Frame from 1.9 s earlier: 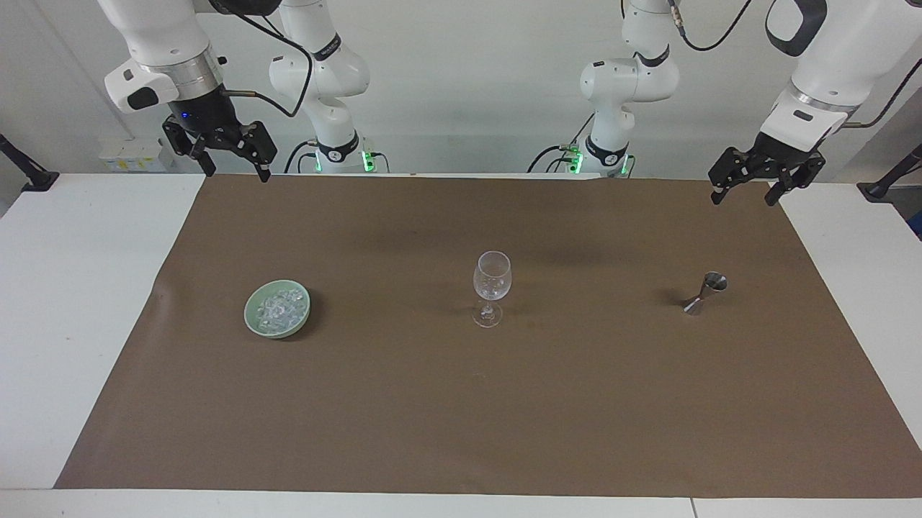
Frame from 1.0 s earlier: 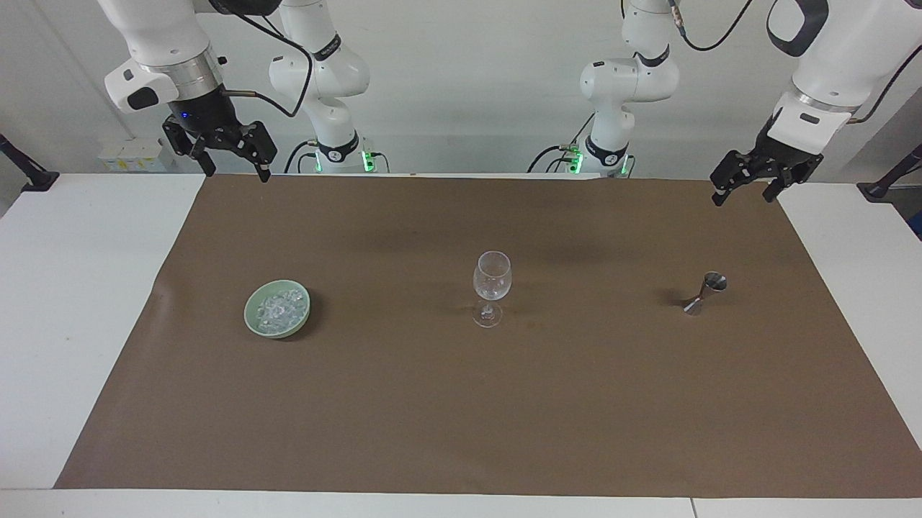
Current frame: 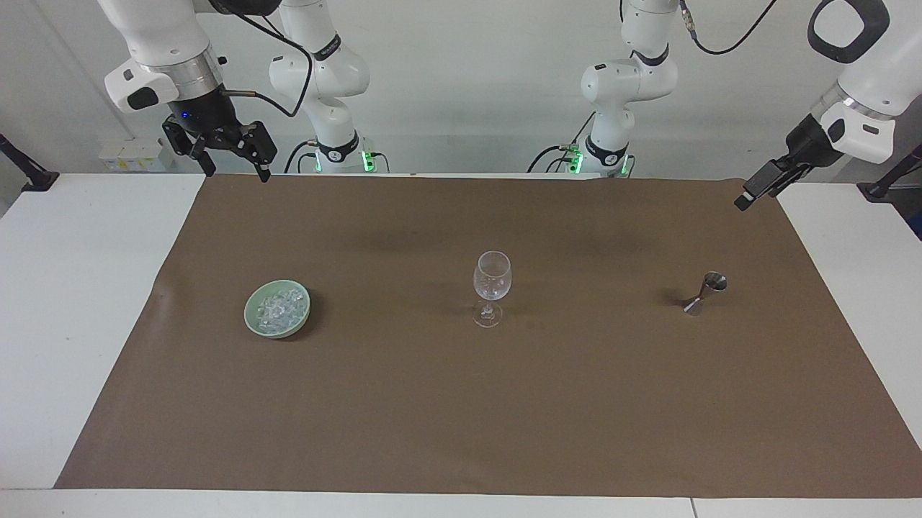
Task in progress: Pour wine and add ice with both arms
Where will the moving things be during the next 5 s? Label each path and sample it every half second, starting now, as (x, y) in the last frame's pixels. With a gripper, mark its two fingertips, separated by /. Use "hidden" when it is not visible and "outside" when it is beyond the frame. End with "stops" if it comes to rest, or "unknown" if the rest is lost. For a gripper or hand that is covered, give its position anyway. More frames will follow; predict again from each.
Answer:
robot's left gripper: (739, 206)/(769, 194) (763, 222)/(777, 207) (768, 245)/(766, 224) (768, 262)/(756, 236) (767, 274)/(748, 245) (766, 277)/(746, 247) (763, 277)/(743, 246) (749, 277)/(731, 244) (747, 283)/(729, 250) (740, 287)/(723, 254) (735, 295)/(719, 261)

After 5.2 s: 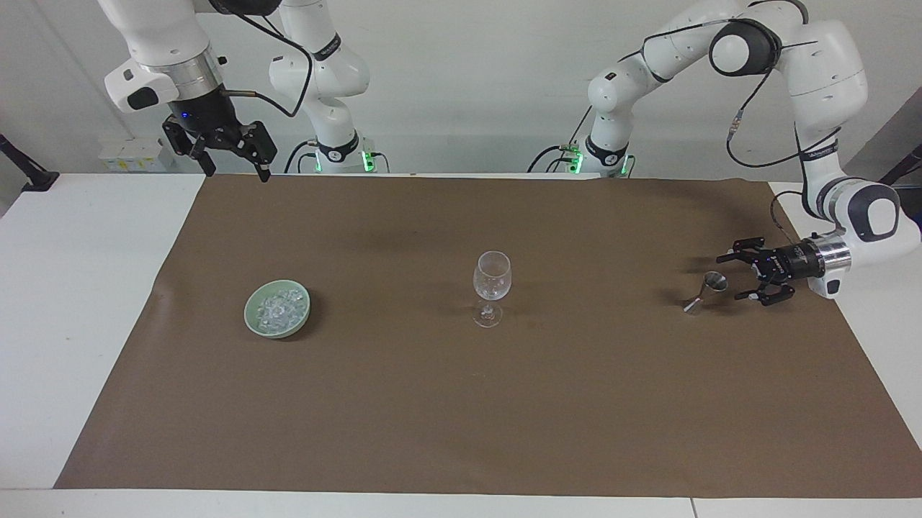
robot's left gripper: (736, 296)/(719, 262) (738, 304)/(719, 270) (734, 310)/(714, 277) (728, 315)/(709, 281) (723, 317)/(704, 283) (722, 317)/(703, 283) (721, 317)/(702, 283) (721, 317)/(702, 283) (720, 316)/(702, 284) (714, 315)/(697, 285) (709, 313)/(694, 287)

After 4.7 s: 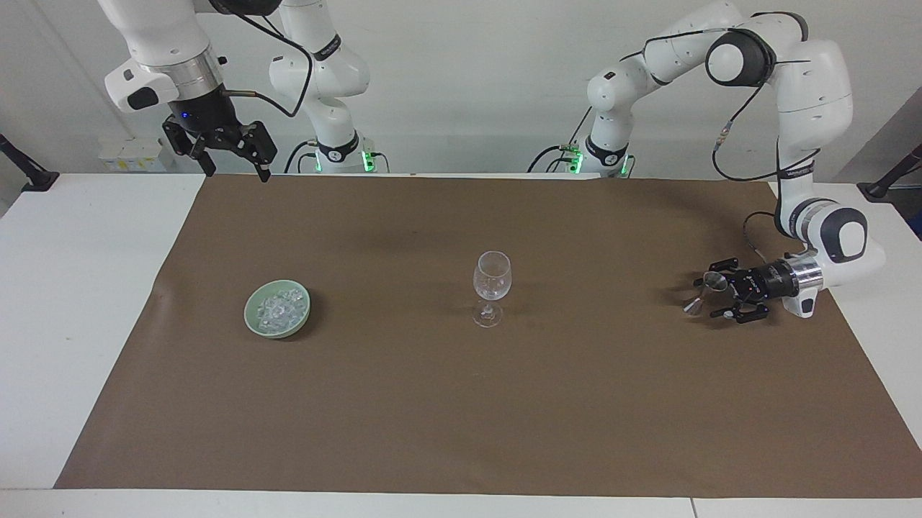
metal jigger: (705, 294) (705, 294) (705, 294) (705, 294) (705, 294) (705, 295) (706, 296) (707, 299) (698, 299) (687, 298) (670, 293)
robot's left gripper: (712, 314)/(696, 286) (708, 312)/(694, 287) (704, 309)/(694, 291) (702, 307)/(695, 294) (700, 304)/(696, 296) (700, 303)/(696, 296) (704, 306)/(699, 298) (704, 309)/(699, 301) (696, 312)/(690, 304) (685, 309)/(679, 301) (667, 305)/(660, 298)

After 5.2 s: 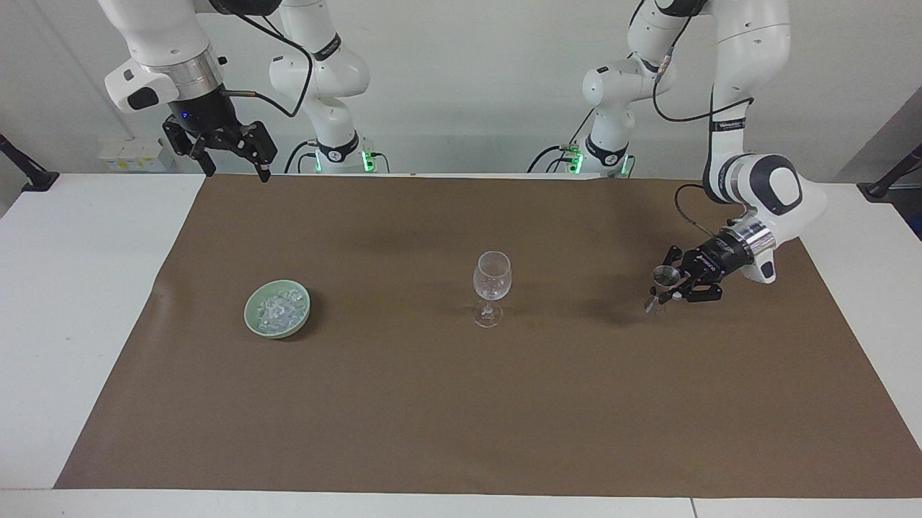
metal jigger: (660, 289) (643, 287) (615, 286) (593, 281) (571, 275) (557, 270) (552, 269) (540, 271) stops
robot's left gripper: (660, 301)/(653, 294) (641, 299)/(633, 292) (614, 298)/(607, 291) (593, 293)/(585, 287) (573, 285)/(565, 279) (563, 282)/(554, 276) (553, 283)/(545, 278) (540, 281)/(533, 276) stops
robot's right gripper: (213, 172)/(264, 178) (213, 172)/(264, 178) (217, 178)/(267, 183) (221, 180)/(271, 185) (224, 195)/(273, 200) (225, 199)/(274, 202) (232, 192)/(280, 196) stops

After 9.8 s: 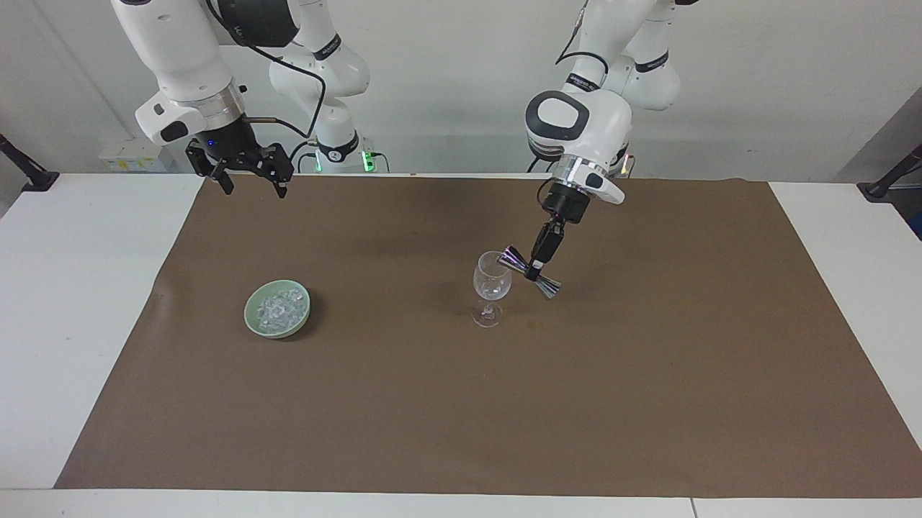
metal jigger: (530, 272) (532, 272) (528, 270) (525, 269) (524, 270) (524, 270) (521, 270) (519, 269) (529, 271) (582, 274) (632, 271)
robot's left gripper: (531, 279)/(530, 279) (533, 279)/(533, 279) (532, 280)/(532, 280) (526, 276)/(527, 277) (525, 277)/(528, 279) (522, 277)/(526, 279) (518, 275)/(523, 278) (518, 275)/(523, 278) (529, 277)/(533, 279) (607, 282)/(604, 283) (658, 274)/(652, 273)

